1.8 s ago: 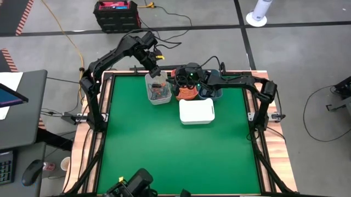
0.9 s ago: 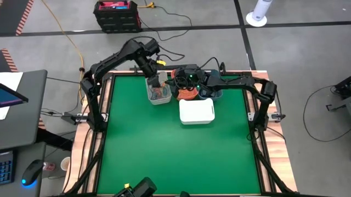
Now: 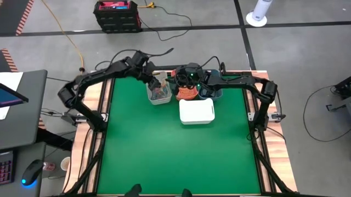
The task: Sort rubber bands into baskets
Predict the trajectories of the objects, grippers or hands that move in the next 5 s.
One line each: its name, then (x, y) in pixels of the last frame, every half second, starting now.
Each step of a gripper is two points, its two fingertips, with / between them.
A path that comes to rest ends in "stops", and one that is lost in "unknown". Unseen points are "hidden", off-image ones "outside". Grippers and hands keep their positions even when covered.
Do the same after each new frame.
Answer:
robot's left gripper: (159, 82)/(161, 83) (161, 84)/(162, 86) (163, 81)/(165, 85) (165, 84)/(165, 85) (165, 87)/(165, 87) (164, 85)/(164, 85) (164, 85)/(164, 85) stops
robot's right gripper: (166, 79)/(167, 79) (166, 80)/(166, 79) (165, 80)/(166, 80) (165, 79)/(165, 79) (166, 81)/(166, 80) (168, 82)/(172, 78) (166, 79)/(170, 74) (164, 85)/(167, 78) (162, 90)/(164, 81) (162, 89)/(164, 81) (164, 86)/(165, 81)

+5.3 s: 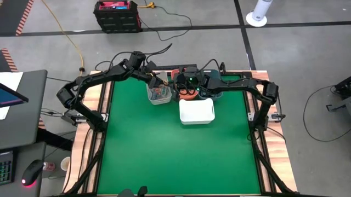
robot's left gripper: (165, 82)/(165, 82) (165, 83)/(165, 83) (165, 84)/(165, 84) (165, 84)/(165, 84) (159, 84)/(161, 87) (157, 86)/(159, 89) (156, 85)/(159, 89) (160, 87)/(162, 90) (163, 82)/(165, 86) (165, 82)/(166, 85) (160, 88)/(160, 92)
robot's right gripper: (165, 84)/(165, 84) (166, 83)/(166, 81) (163, 83)/(165, 78) (164, 80)/(165, 80) (166, 79)/(166, 79) (176, 73)/(176, 72) (179, 81)/(181, 79) (184, 74)/(189, 69) (183, 78)/(188, 72) (186, 77)/(191, 71) (187, 76)/(191, 70)

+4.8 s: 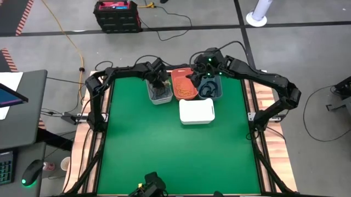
red rubber band: hidden hidden hidden hidden (157, 87) (157, 86) (156, 85) (157, 84) (159, 80) (172, 76) (183, 73)
robot's left gripper: (163, 85)/(164, 88) (153, 91)/(154, 95) (160, 88)/(160, 92) (158, 92)/(159, 95) (152, 84)/(152, 88) (155, 82)/(155, 86) (153, 85)/(154, 89) (154, 83)/(154, 83) (158, 78)/(158, 78) (171, 74)/(171, 74) (181, 71)/(181, 71)
robot's right gripper: (186, 76)/(191, 70) (187, 76)/(191, 70) (186, 76)/(191, 70) (186, 77)/(191, 71) (186, 77)/(191, 71) (185, 79)/(189, 73) (184, 79)/(189, 73) (185, 78)/(190, 71) (185, 73)/(189, 67) (179, 76)/(182, 70) (180, 80)/(184, 75)

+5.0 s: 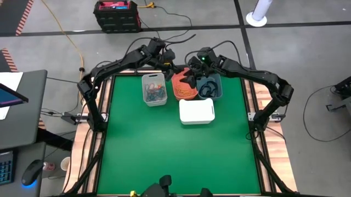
red rubber band: (183, 73) (188, 72) (191, 73) (198, 83) (204, 93) (209, 98) (211, 94) (213, 90) stops
robot's left gripper: (181, 71)/(181, 71) (188, 69)/(188, 69) (192, 69)/(192, 69) (199, 84)/(199, 84) (200, 98)/(200, 98) (195, 102)/(195, 102) (190, 109)/(190, 109) (198, 101)/(198, 101) (201, 79)/(201, 79) (204, 81)/(204, 81) (208, 79)/(208, 79)
robot's right gripper: (180, 80)/(184, 75) (185, 75)/(189, 70) (187, 76)/(189, 71) (201, 88)/(201, 87) (207, 101)/(207, 100) (210, 98)/(211, 97) (212, 88)/(213, 87) (217, 88)/(218, 87) (217, 92)/(218, 91) stops

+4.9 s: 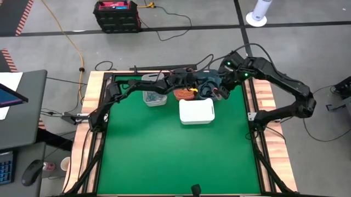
red rubber band: (214, 90) (217, 87) (216, 88) (200, 98) (191, 105) (188, 112) stops
robot's left gripper: (206, 80)/(206, 80) (211, 82)/(211, 84) (208, 77)/(210, 82) (186, 77)/(187, 82) (176, 80)/(177, 84) (161, 85)/(162, 88) (156, 84)/(158, 86) (158, 82)/(159, 85) (160, 81)/(161, 84) (159, 83)/(161, 87) (159, 82)/(160, 87)
robot's right gripper: (215, 94)/(215, 93) (216, 91)/(217, 90) (215, 91)/(216, 90) (200, 98)/(200, 97) (196, 105)/(196, 104) (193, 108)/(197, 103) (189, 105)/(192, 99) (187, 104)/(191, 98) stops

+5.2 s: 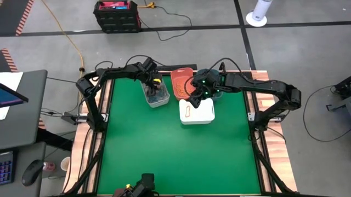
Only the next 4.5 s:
robot's left gripper: (159, 85)/(159, 89) (158, 86)/(158, 89) (158, 90)/(158, 90) (157, 86)/(157, 86) (155, 80)/(155, 80) (151, 92)/(151, 92) (153, 96)/(153, 96) (154, 95)/(154, 96) (153, 90)/(153, 92) (157, 90)/(158, 93)

